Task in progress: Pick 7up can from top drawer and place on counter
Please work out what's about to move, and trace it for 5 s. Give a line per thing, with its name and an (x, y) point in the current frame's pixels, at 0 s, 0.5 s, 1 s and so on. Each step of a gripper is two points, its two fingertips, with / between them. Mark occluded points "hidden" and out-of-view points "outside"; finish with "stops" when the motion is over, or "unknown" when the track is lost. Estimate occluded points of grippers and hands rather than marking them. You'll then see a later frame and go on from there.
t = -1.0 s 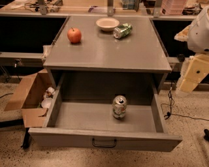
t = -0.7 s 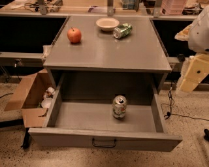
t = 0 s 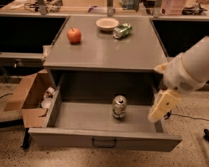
silver 7up can: (120, 107) (120, 107) (120, 107) (120, 107) (120, 107) (120, 107) (120, 107) (120, 107) (120, 107) (128, 95) (136, 82)
white gripper with yellow fingers: (152, 120)/(154, 69) (136, 129)/(143, 84) (131, 127)/(140, 83) (127, 123)/(139, 84) (123, 119)/(138, 84) (118, 118)/(135, 88) (114, 120)/(131, 91) (114, 116)/(127, 94) (113, 112)/(123, 98) (121, 99)/(131, 84) (129, 86)/(139, 70)

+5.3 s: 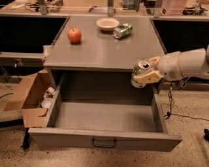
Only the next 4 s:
silver 7up can: (141, 73) (144, 67) (146, 61) (142, 49) (139, 44) stops
white gripper with yellow fingers: (134, 78)/(145, 61) (136, 71)/(148, 55) (138, 64)/(150, 49) (134, 50)/(145, 38) (131, 45)/(142, 35) (131, 46)/(141, 36) (130, 46)/(141, 37) (130, 47)/(142, 36) (126, 47)/(144, 33)

